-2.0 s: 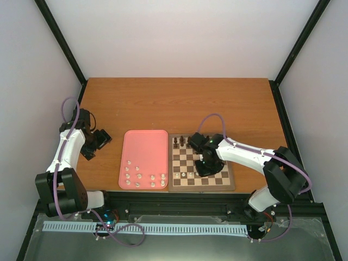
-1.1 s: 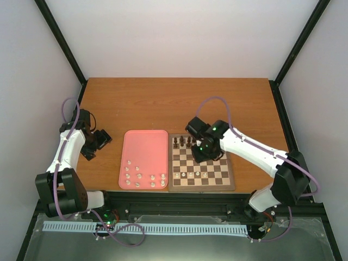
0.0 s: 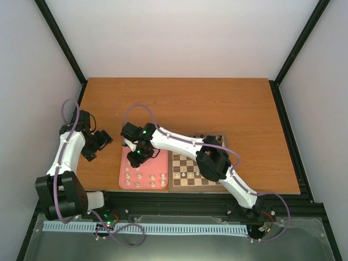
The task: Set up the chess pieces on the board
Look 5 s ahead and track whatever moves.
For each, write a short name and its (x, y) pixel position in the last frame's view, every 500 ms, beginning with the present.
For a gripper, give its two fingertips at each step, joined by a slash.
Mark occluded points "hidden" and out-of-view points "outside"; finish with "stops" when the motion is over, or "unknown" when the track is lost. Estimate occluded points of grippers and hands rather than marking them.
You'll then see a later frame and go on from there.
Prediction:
white pawn: (137, 168) hidden hidden hidden hidden hidden hidden hidden hidden hidden (212, 174)
robot's right gripper: (133, 167)/(140, 162) (134, 170)/(140, 166) (134, 168)/(137, 166) (136, 170)/(138, 168) (141, 165)/(142, 165) (193, 148)/(194, 148) (213, 169)/(213, 169) (211, 172)/(212, 172) (211, 173)/(212, 173) (209, 174)/(213, 173) (207, 167)/(214, 166)

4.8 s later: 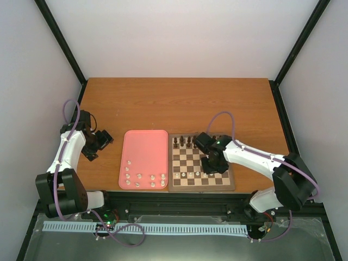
robot's right gripper: (209, 171)/(215, 170) (188, 150)/(196, 148) (135, 150)/(143, 146) (125, 162)/(132, 157) (126, 164)/(131, 160) (129, 162)/(129, 162) (155, 145)/(155, 144) (209, 155)/(210, 155) (220, 168)/(220, 168) (218, 173)/(219, 173) (218, 173)/(219, 173)

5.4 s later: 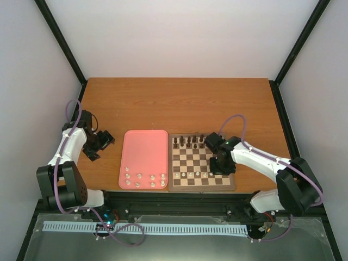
robot's right gripper: (217, 173)/(220, 173) (216, 166)/(223, 166) (178, 140)/(186, 138) (129, 163)/(135, 158) (121, 168)/(127, 163) (124, 170)/(128, 166) (126, 169)/(127, 167) (137, 159)/(137, 159) (193, 145)/(193, 145) (224, 168)/(224, 168) (227, 172)/(227, 172)

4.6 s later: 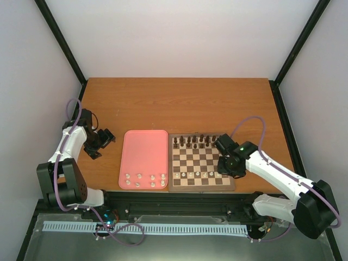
robot's right gripper: (226, 171)/(226, 171) (226, 171)/(226, 171) (226, 172)/(226, 172) (224, 171)/(227, 172) (223, 162)/(231, 165) (177, 135)/(186, 133) (128, 160)/(135, 154) (126, 178)/(132, 171) (122, 177)/(127, 171) (126, 178)/(129, 174) (129, 172)/(130, 171)

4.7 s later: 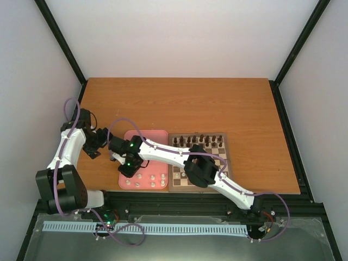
robot's right gripper: (127, 177)/(129, 175) (133, 161)/(134, 161) (202, 141)/(203, 140) (229, 171)/(230, 171) (228, 179)/(229, 180) (227, 180)/(228, 180) (226, 181)/(228, 181) (222, 173)/(231, 175) (169, 144)/(180, 141) (133, 169)/(141, 161) (136, 179)/(143, 172)

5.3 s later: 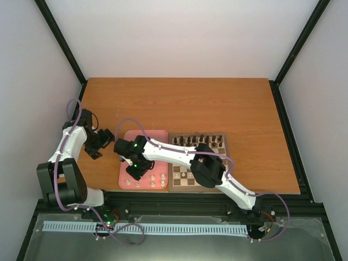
robot's right gripper: (136, 180)/(142, 173) (139, 176)/(140, 176) (164, 143)/(165, 142) (207, 167)/(208, 167) (217, 181)/(217, 181) (219, 180)/(220, 180) (220, 182)/(220, 182) (219, 181)/(220, 181) (217, 180)/(220, 180) (217, 179)/(221, 180) (208, 166)/(218, 166)

